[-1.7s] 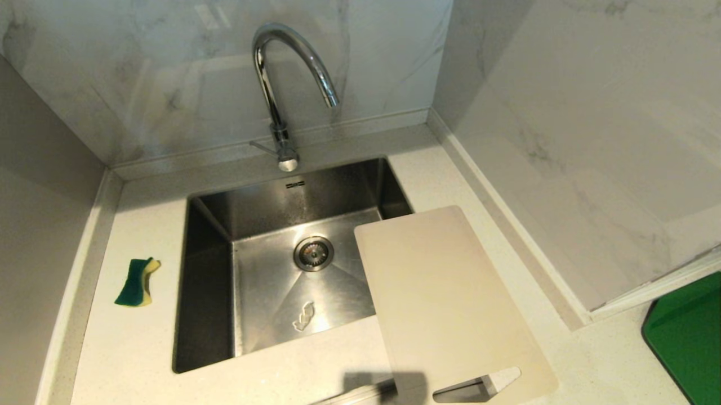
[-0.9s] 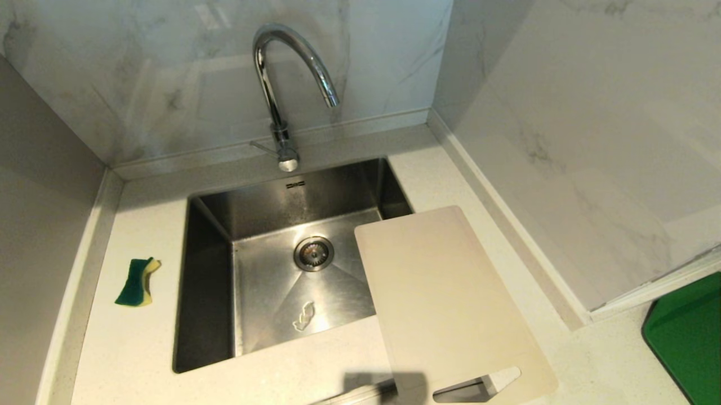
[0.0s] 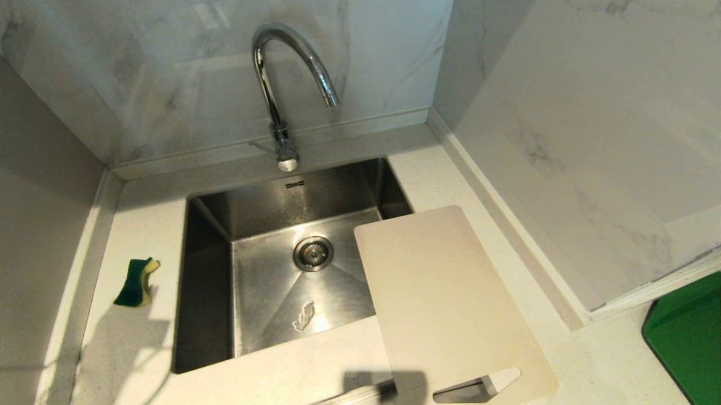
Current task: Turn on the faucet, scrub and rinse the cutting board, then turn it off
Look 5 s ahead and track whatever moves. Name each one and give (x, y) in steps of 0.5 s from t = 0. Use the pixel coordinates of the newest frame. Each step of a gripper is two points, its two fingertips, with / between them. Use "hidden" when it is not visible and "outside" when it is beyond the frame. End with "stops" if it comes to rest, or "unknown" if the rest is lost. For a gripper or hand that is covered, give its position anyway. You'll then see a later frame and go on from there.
robot's left gripper: outside (40, 155)/(41, 155) (151, 138)/(152, 137) (219, 160)/(220, 160) (239, 162)/(240, 162) (229, 169)/(250, 151) (235, 174)/(260, 140) (228, 179)/(253, 138) (224, 164)/(252, 124) (229, 169)/(259, 132) (237, 164)/(269, 130)

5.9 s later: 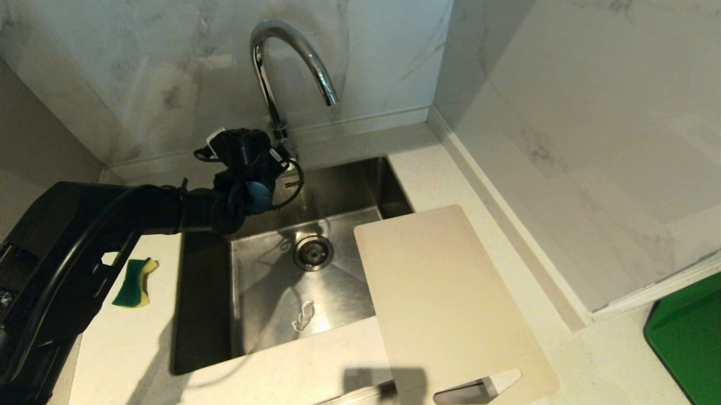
robot's left gripper: (249, 175)/(281, 147) (242, 177)/(274, 149) (231, 176)/(263, 147) (231, 178)/(264, 150) (229, 182)/(262, 153) (234, 194)/(265, 162) (231, 185)/(263, 153) (214, 151)/(251, 118) (151, 118)/(206, 94) (109, 127)/(138, 117) (77, 158)/(78, 157)

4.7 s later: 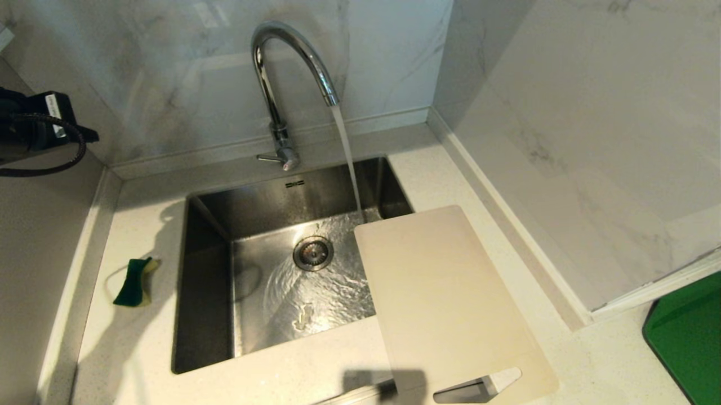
robot's left gripper: (94, 141)/(96, 141) (72, 181)/(74, 180) (107, 215)/(108, 215) (124, 241)/(125, 240) (130, 250)/(131, 250) (112, 261)/(141, 252) (103, 276)/(148, 263) (107, 280)/(156, 264) (108, 282)/(158, 265) (124, 282)/(148, 273) (138, 277)/(139, 277)

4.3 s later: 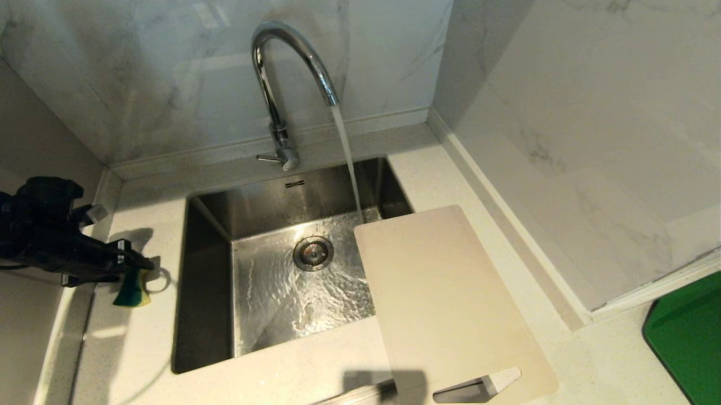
green and yellow sponge: (136, 281) (134, 281) (128, 272) (98, 235) (55, 194) hidden hidden hidden hidden hidden hidden
robot's left gripper: (118, 282)/(150, 270) (138, 278)/(139, 278) (136, 270)/(137, 269) (108, 229)/(109, 229) (42, 172)/(44, 171) outside outside outside outside outside outside

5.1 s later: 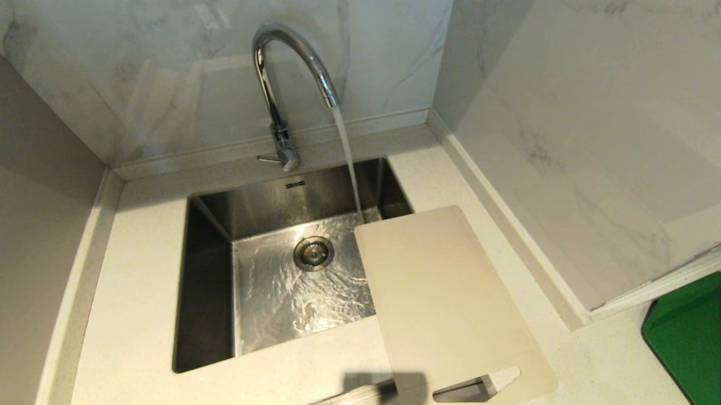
robot's right gripper: outside outside outside outside outside outside outside outside outside outside (592, 332)/(593, 331)

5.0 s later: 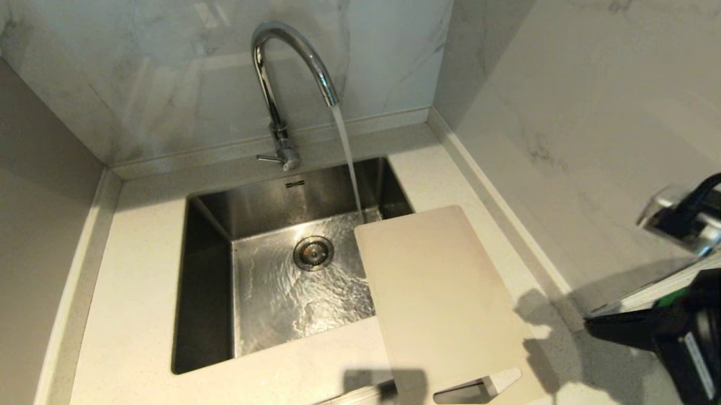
robot's right gripper: (592, 332)/(593, 331) (522, 394)/(531, 380) outside/(518, 392) outside/(497, 379) outside/(498, 383) outside/(486, 369) outside/(470, 369) outside/(486, 400) outside outside/(479, 403) outside/(479, 400)

